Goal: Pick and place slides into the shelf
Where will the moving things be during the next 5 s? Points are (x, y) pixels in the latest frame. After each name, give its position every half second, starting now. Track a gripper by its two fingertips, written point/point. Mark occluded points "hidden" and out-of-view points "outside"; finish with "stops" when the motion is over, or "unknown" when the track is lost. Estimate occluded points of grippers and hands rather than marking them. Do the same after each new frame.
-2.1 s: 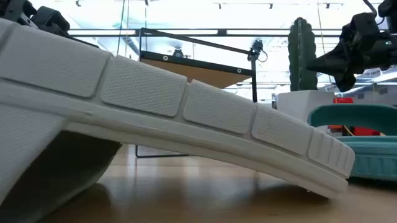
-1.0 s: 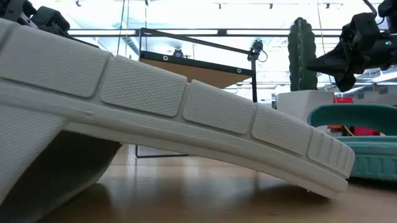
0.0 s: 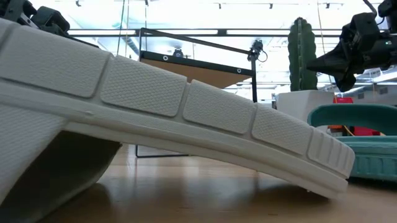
right gripper: (306, 66)/(306, 69) (306, 66)/(306, 69) (306, 66)/(306, 69) (306, 66)/(306, 69) (306, 66)/(306, 69) (306, 66)/(306, 69) (310, 61)/(310, 64) (314, 55)/(314, 59) (326, 47)/(327, 52) (372, 31)/(376, 38) (371, 55)/(382, 64)

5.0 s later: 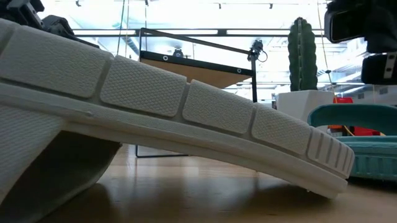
green slide sandal: (366, 144) (366, 144) (366, 144) (366, 144) (366, 144) (366, 144) (365, 147) (367, 127) (363, 15) hidden (203, 7)
right gripper: (371, 55)/(382, 64) (344, 83)/(363, 89) (342, 101)/(366, 105) (347, 116)/(374, 120) (353, 129)/(380, 132) (357, 131)/(378, 134) (362, 131)/(372, 133) (365, 90)/(375, 93) (357, 0)/(366, 1) outside (230, 0)/(234, 0)

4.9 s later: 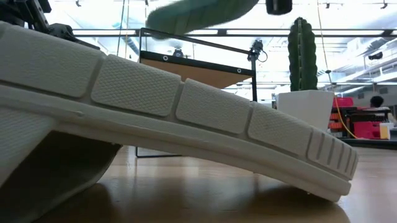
green slide sandal: (203, 7) (203, 7) (202, 6) (202, 6) (197, 5) (170, 1) (180, 0) (208, 48) (205, 46) (203, 44) (195, 32)
right gripper: (230, 0)/(234, 0) (229, 0)/(233, 0) (228, 0)/(232, 0) (228, 0)/(232, 0) (223, 0)/(227, 0) (200, 0)/(204, 0) (205, 0)/(208, 0) (227, 30)/(231, 36) (223, 29)/(228, 35) (220, 28)/(226, 34) (214, 17)/(220, 20)

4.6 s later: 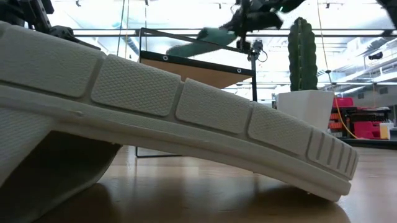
green slide sandal: (202, 44) (194, 29) (185, 14) (171, 17) (157, 17) (171, 16) (181, 20) (190, 25) (189, 39) (189, 51) (189, 52)
black-framed wooden shelf: (196, 92) (196, 92) (196, 92) (196, 92) (196, 92) (196, 92) (195, 92) (195, 92) (180, 90) (171, 89) (171, 89)
right gripper: (219, 28)/(225, 33) (213, 14)/(219, 17) (207, 0)/(212, 0) (195, 0)/(201, 0) (185, 0)/(191, 1) (197, 0)/(203, 1) (206, 0)/(211, 3) (214, 0)/(220, 6) (220, 16)/(226, 23) (226, 37)/(231, 43) (227, 38)/(232, 45)

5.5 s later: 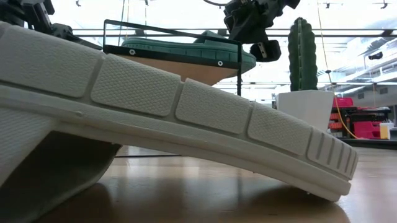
right gripper: (227, 37)/(233, 45) (229, 36)/(237, 47) (230, 36)/(239, 48) (229, 35)/(239, 49) (239, 29)/(247, 43) (289, 0)/(286, 11) (315, 24)/(328, 34) (301, 57)/(312, 70) (295, 67)/(306, 79) (298, 43)/(308, 56) (302, 19)/(310, 34)

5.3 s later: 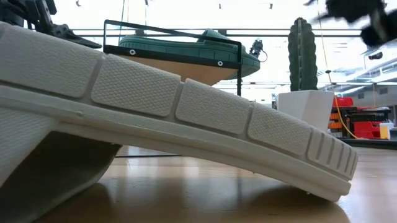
right gripper: (304, 5)/(311, 20) outside outside outside (301, 110)/(308, 118) (280, 115)/(292, 125) (264, 117)/(279, 129) (259, 117)/(272, 128) (264, 117)/(269, 124) (278, 98)/(280, 109) (286, 87)/(287, 100)

